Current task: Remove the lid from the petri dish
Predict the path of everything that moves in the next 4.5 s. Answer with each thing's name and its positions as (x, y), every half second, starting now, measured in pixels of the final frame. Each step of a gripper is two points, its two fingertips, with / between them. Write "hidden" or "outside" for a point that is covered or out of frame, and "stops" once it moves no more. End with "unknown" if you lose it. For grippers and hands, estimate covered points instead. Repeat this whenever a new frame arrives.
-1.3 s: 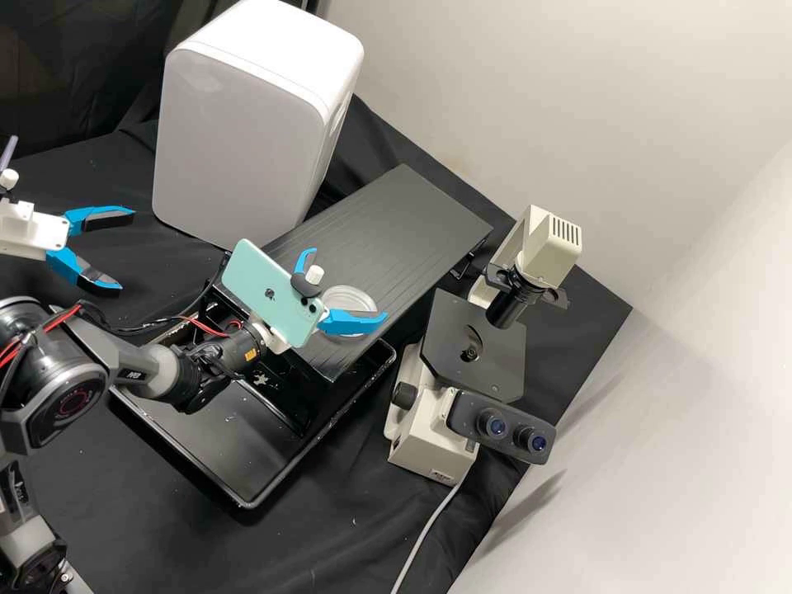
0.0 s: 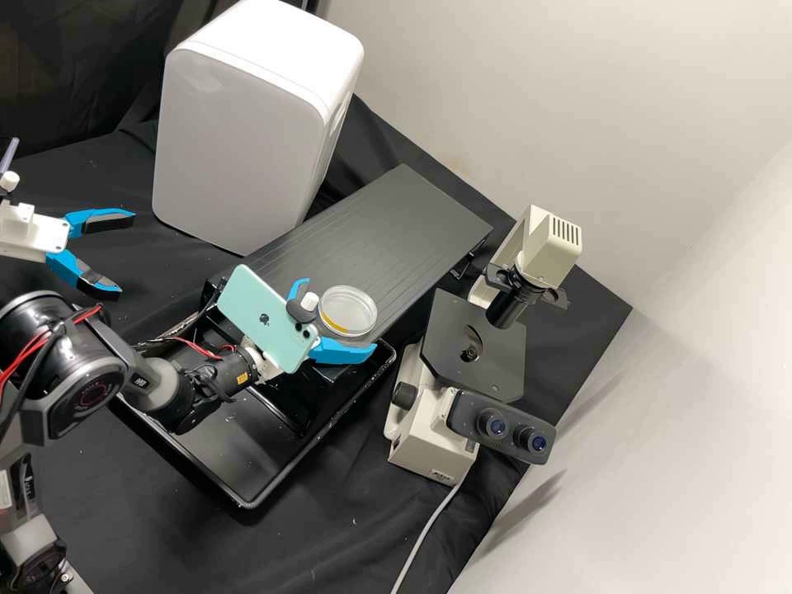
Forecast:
clear petri dish lid: (348, 309) (348, 309) (348, 309) (348, 309) (348, 309) (349, 309) (350, 309) (350, 308) (352, 296) (341, 281)
robot's right gripper: (371, 348)/(303, 282) (377, 348)/(310, 281) (386, 342)/(319, 275) (377, 330)/(331, 285) (377, 330)/(331, 285) (376, 328)/(329, 283) (379, 311)/(330, 264) (343, 278)/(289, 239) (337, 282)/(283, 245) (346, 295)/(269, 241)

